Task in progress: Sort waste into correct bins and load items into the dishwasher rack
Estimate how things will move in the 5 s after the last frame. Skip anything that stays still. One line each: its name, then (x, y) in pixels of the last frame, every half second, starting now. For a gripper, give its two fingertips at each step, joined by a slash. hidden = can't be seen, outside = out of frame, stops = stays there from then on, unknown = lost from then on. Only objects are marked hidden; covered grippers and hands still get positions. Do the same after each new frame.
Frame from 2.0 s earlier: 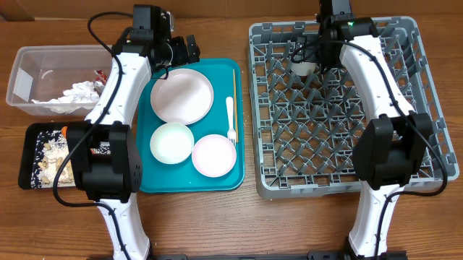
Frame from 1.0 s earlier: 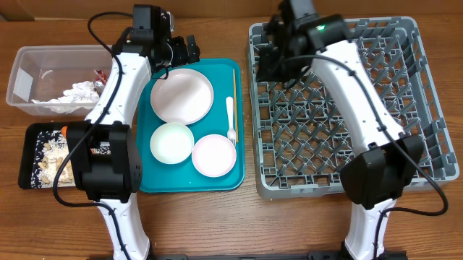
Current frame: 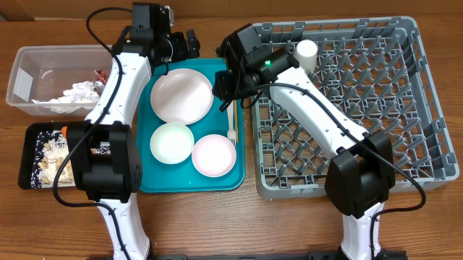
large pink plate: (182, 96) (182, 96) (182, 96) (182, 96) (182, 96) (182, 96) (182, 96) (182, 96) (184, 95) (186, 92) (191, 88)
robot's left gripper: (169, 52)/(198, 44) (147, 50)/(178, 40) (66, 102)/(109, 83) (102, 106)/(134, 92) (144, 119)/(170, 112) (152, 118)/(174, 110) (149, 104)/(168, 96) (154, 117)/(170, 110) (159, 116)/(168, 111) (162, 112)/(162, 112) (154, 88)/(154, 88)
robot's right gripper: (215, 93)/(222, 92) (214, 93)/(221, 92) (208, 95)/(216, 94) (220, 101)/(230, 100) (237, 99)/(249, 98) (263, 101)/(277, 100) (265, 104)/(280, 103) stops

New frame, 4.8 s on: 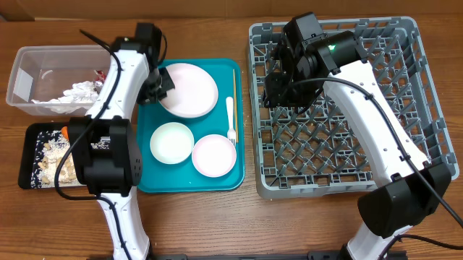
large pink plate: (187, 90) (198, 85) (208, 79) (216, 77) (221, 79) (222, 79) (224, 79) (228, 82) (261, 72) (371, 27) (431, 30)
robot's left gripper: (158, 98)/(158, 98) (157, 79)/(158, 78) (170, 78)/(170, 78) (186, 82)/(186, 82) (186, 82)/(186, 82) (186, 82)/(187, 82) (188, 82)/(188, 82) (182, 83)/(196, 79) (172, 77)/(201, 68) (162, 77)/(195, 66) (162, 77)/(195, 66)
robot's right gripper: (264, 104)/(281, 103) (260, 99)/(279, 98) (251, 80)/(271, 78) (251, 77)/(269, 76) (255, 79)/(264, 78) (255, 79)/(264, 78) (258, 79)/(262, 79) (263, 79)/(263, 79) (298, 71)/(298, 71) (432, 34)/(433, 34) (447, 54)/(447, 54)

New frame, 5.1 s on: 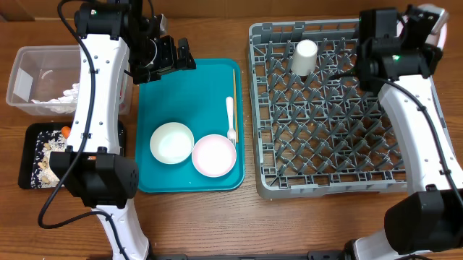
large pink plate: (422, 38) (398, 55) (380, 69) (377, 75) (374, 80) stops
robot's right gripper: (438, 59)/(439, 59) (409, 71)/(409, 71) (397, 73)/(397, 73) (368, 71)/(390, 71) (367, 67)/(392, 68) (297, 110)/(312, 108) (239, 149)/(251, 142) (221, 153)/(232, 145) (220, 143)/(230, 135) (218, 143)/(229, 134) (221, 146)/(228, 140)

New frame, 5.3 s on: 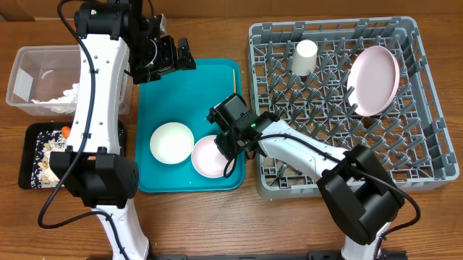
small pink bowl: (213, 156) (210, 157) (215, 131) (330, 72) (386, 51) (357, 64) (340, 74) (337, 77) (339, 77) (337, 81) (327, 90)
small white bowl: (172, 143) (154, 132) stops
robot's right gripper: (223, 146)/(227, 142) (226, 146)/(226, 145) (237, 116)/(237, 116) (339, 58)/(339, 58) (399, 56)/(399, 56) (360, 67)/(360, 67) (348, 73)/(348, 73) (347, 78)/(347, 78) (349, 76)/(349, 76) (344, 75)/(344, 75) (326, 83)/(328, 81)

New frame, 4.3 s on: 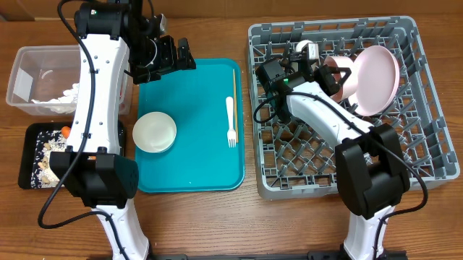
small pink bowl: (341, 77) (331, 86) (321, 96) (313, 101) (307, 101) stops
robot's right gripper: (350, 74)/(350, 74) (331, 80)/(332, 79) (312, 92)/(321, 81) (304, 96)/(321, 82) (249, 102)/(277, 94) (194, 122)/(217, 119) (165, 142)/(185, 143) (166, 141)/(185, 143) (170, 136)/(188, 138) (169, 132)/(184, 134) (178, 134)/(178, 134)

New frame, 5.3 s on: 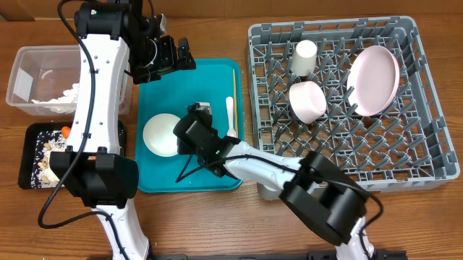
small white bowl: (165, 135) (188, 128) (226, 119) (279, 125) (332, 131) (385, 136) (374, 134) (364, 131) (356, 128) (346, 121) (334, 127)
robot's right gripper: (188, 133)/(188, 133) (216, 125)/(216, 125) (255, 119)/(255, 119) (363, 126)/(363, 127) (398, 142)/(398, 142) (396, 146)/(397, 147) (385, 143)/(385, 143) (373, 141)/(373, 141) (368, 136)/(369, 136) (359, 135)/(360, 135) (354, 136)/(361, 137)

